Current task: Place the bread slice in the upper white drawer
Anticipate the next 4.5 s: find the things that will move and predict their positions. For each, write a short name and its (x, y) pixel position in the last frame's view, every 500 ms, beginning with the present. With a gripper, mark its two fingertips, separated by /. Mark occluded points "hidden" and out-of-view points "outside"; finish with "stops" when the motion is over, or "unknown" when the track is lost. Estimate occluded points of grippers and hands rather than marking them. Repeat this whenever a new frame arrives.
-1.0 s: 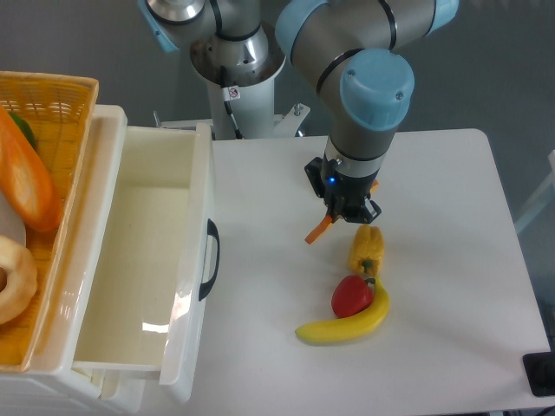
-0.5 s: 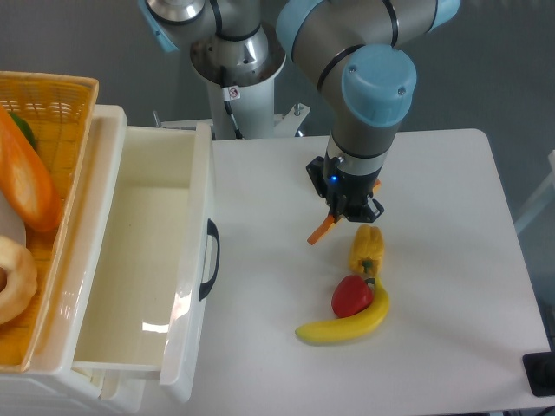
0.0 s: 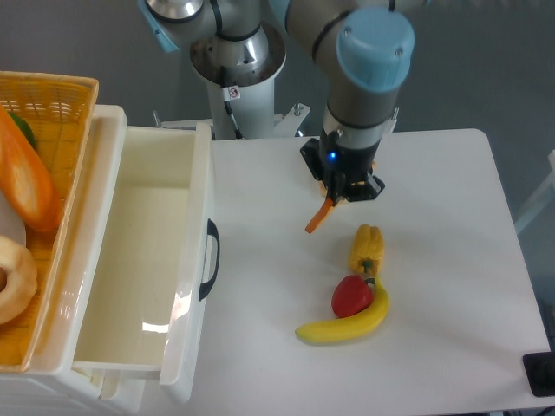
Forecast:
orange-brown bread slice: (323, 211) (312, 187) (275, 165) (226, 159) (177, 169) (151, 198) (132, 237) (126, 248) stops
gripper: (341, 204)/(341, 204) (330, 170)/(330, 170) (287, 147)/(287, 147) (236, 143)/(236, 143) (188, 150)/(188, 150) (171, 176)/(171, 176) (187, 193)/(151, 183) (197, 200)/(152, 188) (261, 216)/(200, 202) (335, 214)/(274, 204)

